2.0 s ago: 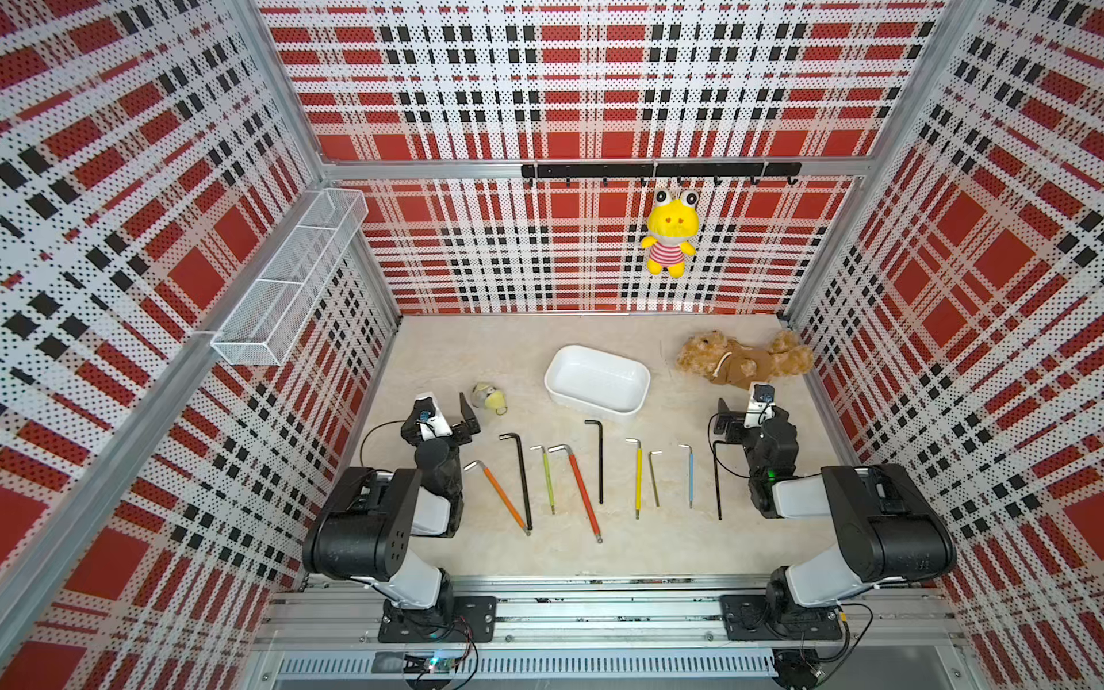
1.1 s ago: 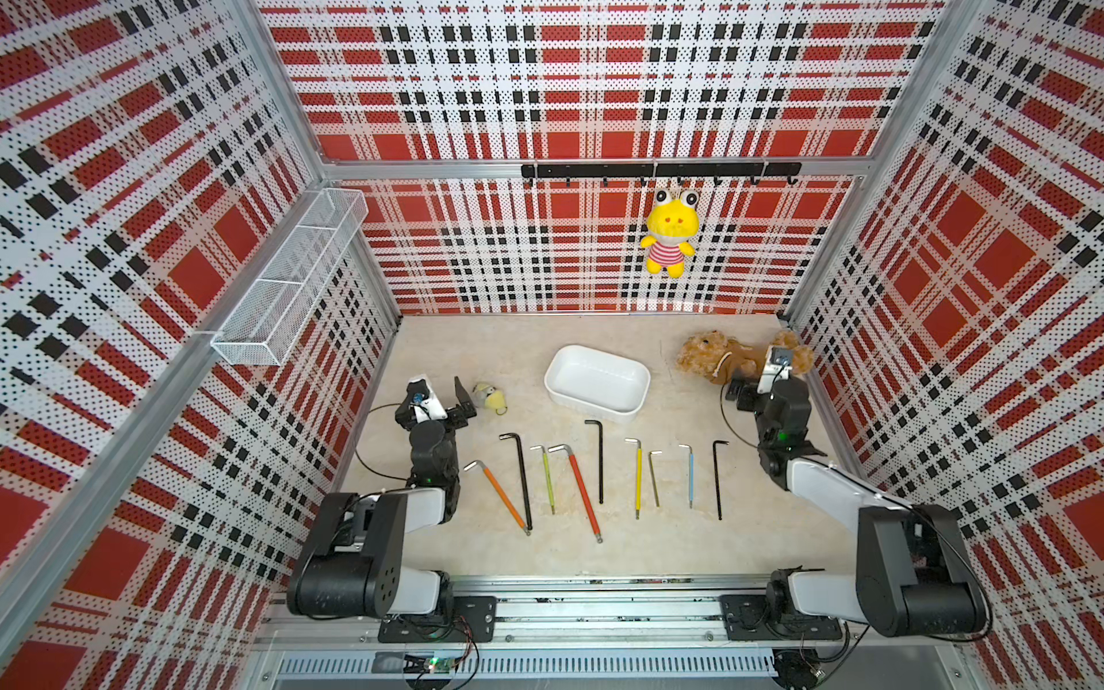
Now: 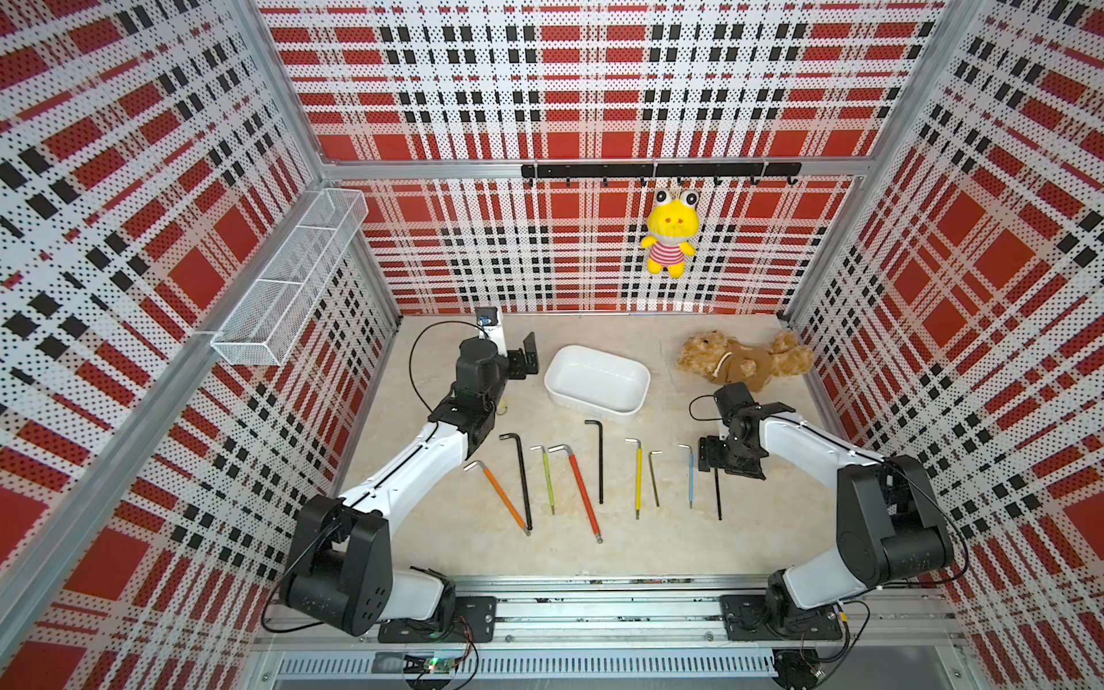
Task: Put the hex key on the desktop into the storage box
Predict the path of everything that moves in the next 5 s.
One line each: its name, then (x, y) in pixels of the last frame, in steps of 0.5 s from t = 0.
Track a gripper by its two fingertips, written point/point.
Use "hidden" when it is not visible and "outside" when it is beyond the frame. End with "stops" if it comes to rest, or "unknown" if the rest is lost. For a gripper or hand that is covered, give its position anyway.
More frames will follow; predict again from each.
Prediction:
thin black hex key: (718, 478) (718, 478) (718, 478) (718, 478) (711, 430) (652, 385) (621, 382) (600, 390) stops
right gripper: (700, 467)/(728, 467) (705, 471)/(725, 471) (710, 474)/(721, 474) (712, 474)/(723, 474) (706, 428)/(716, 426) (649, 388)/(657, 381) (617, 385)/(625, 379) (597, 392)/(604, 387) (595, 392)/(603, 385) (604, 379)/(616, 371) (669, 397)/(685, 394)

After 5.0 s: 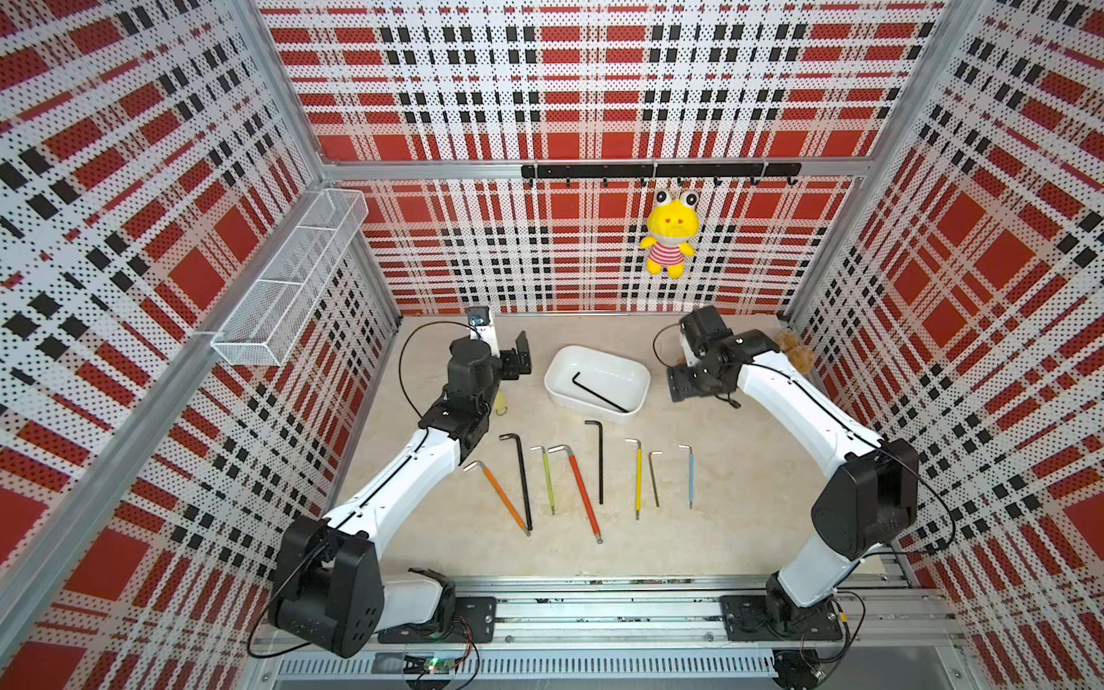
blue hex key: (690, 474) (690, 474) (690, 474) (693, 476) (692, 469) (685, 436) (644, 380) (610, 376) (604, 385) stops
right gripper: (673, 398)/(690, 395) (683, 469)/(700, 467) (681, 471)/(699, 471) (686, 472)/(697, 472) (687, 466)/(697, 466) (679, 433)/(690, 431) (639, 379)/(648, 375) (604, 378)/(613, 371) (599, 386)/(607, 379) (597, 389)/(608, 381) (605, 371)/(618, 364)

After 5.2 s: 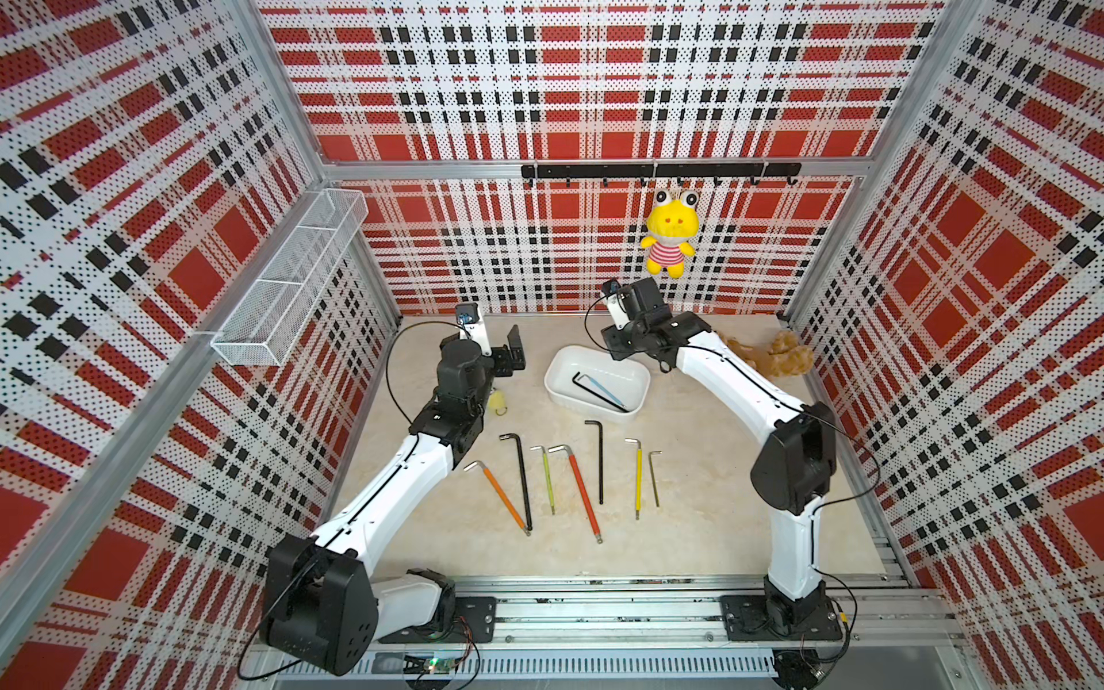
small bronze hex key: (654, 476) (654, 476) (654, 476) (654, 476) (652, 477) (654, 477) (670, 468) (664, 448) stops
left gripper: (480, 321)/(516, 324) (483, 323)/(519, 328) (485, 322)/(522, 327) (495, 322)/(530, 328) stops
right gripper: (611, 359)/(624, 352) (654, 448)/(669, 445) (646, 474)/(663, 471) (640, 481)/(656, 478) (641, 481)/(656, 479) (648, 480)/(659, 478) (661, 463)/(672, 461) (650, 419)/(661, 416) (649, 425)/(664, 422) (655, 449)/(672, 447) (654, 450)/(669, 449)

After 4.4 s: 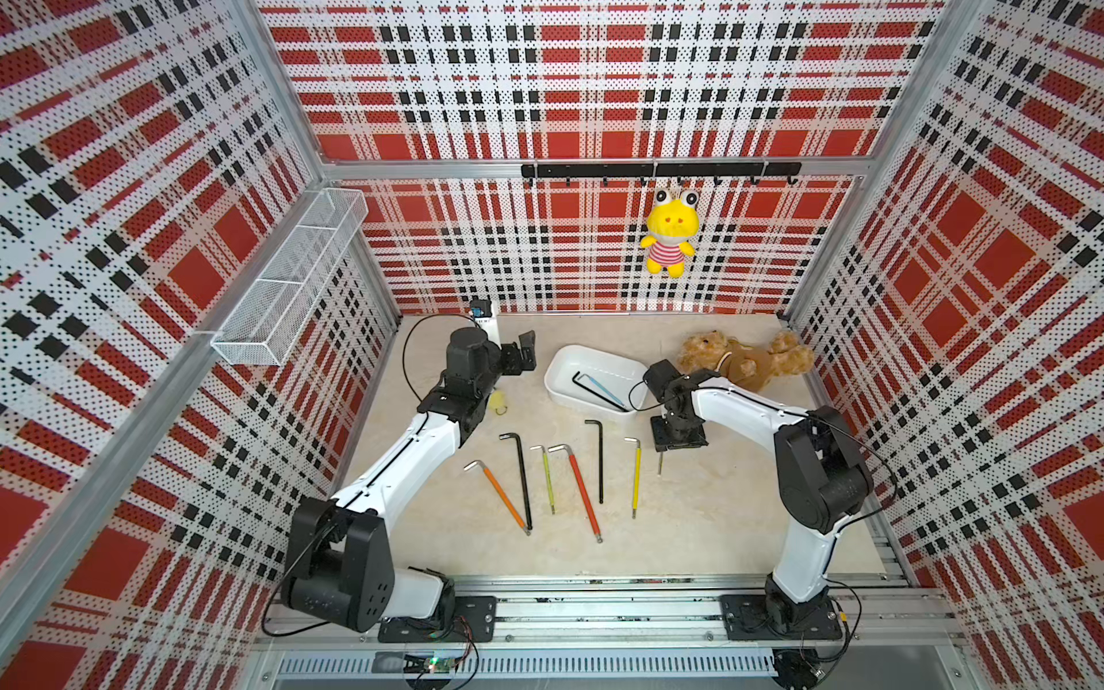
small bronze hex key: (664, 448) (663, 448) (663, 449) (666, 451) (669, 449) (674, 439) (674, 436) (675, 436) (676, 436) (673, 437) (672, 426)
right gripper: (656, 448)/(673, 447) (655, 449)/(670, 449) (655, 451)/(668, 451) (659, 452)/(670, 452) (663, 450)/(673, 449) (663, 426)/(675, 423) (658, 405)/(672, 402) (668, 432)/(684, 430) (668, 435)/(681, 433) (668, 436)/(678, 435) (667, 425)/(677, 423)

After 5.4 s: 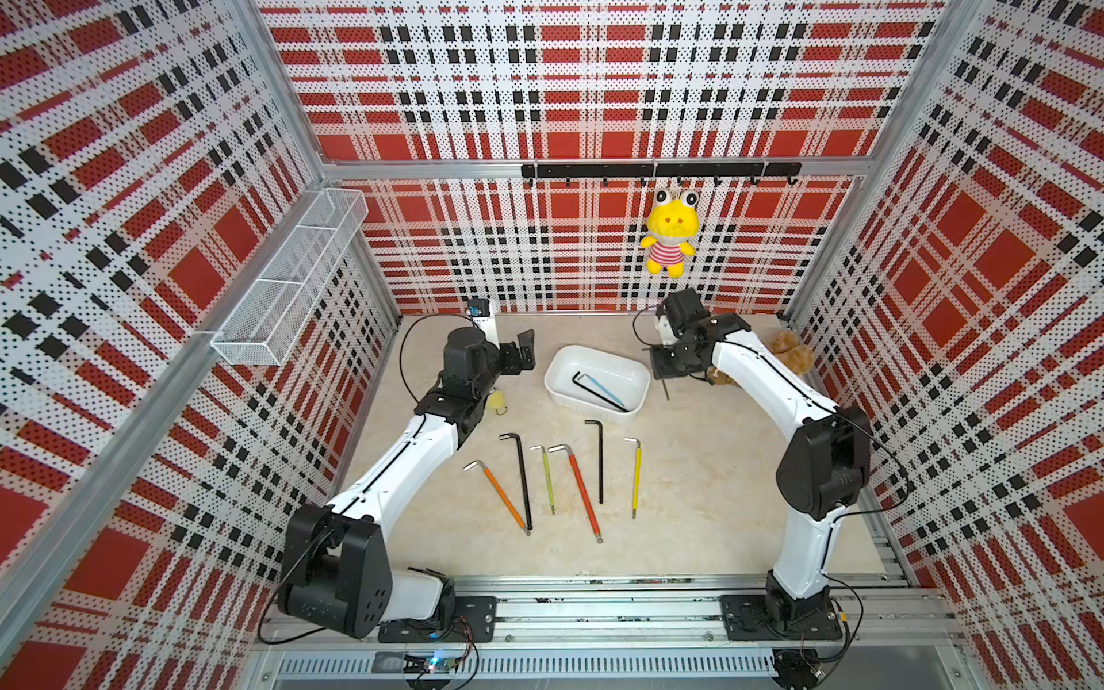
small bronze hex key: (662, 376) (614, 390) (596, 398) stops
yellow hex key: (637, 476) (637, 476) (637, 476) (637, 476) (637, 476) (637, 476) (637, 476) (636, 476) (635, 477) (634, 466) (613, 410)
right gripper: (657, 378)/(668, 376) (613, 381)/(622, 377) (583, 387)/(595, 382) (602, 374)/(612, 368) (624, 411)/(636, 404) (628, 455)/(645, 452) (625, 474)/(645, 472) (626, 474)/(641, 474) (629, 476)/(640, 475) (630, 469)/(640, 465) (611, 414)/(620, 407)

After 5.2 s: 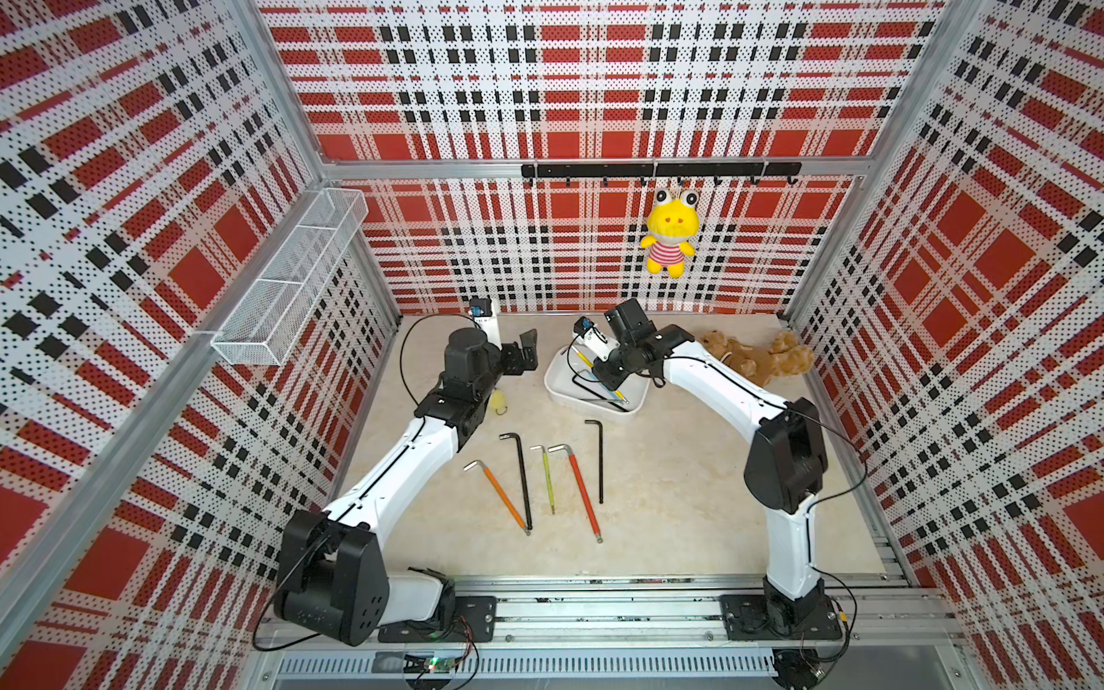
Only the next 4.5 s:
right gripper: (599, 381)/(607, 374) (596, 387)/(605, 380) (593, 393)/(603, 385) (602, 386)/(614, 377) (614, 417)/(630, 410) (603, 452)/(621, 448) (594, 458)/(610, 455) stops

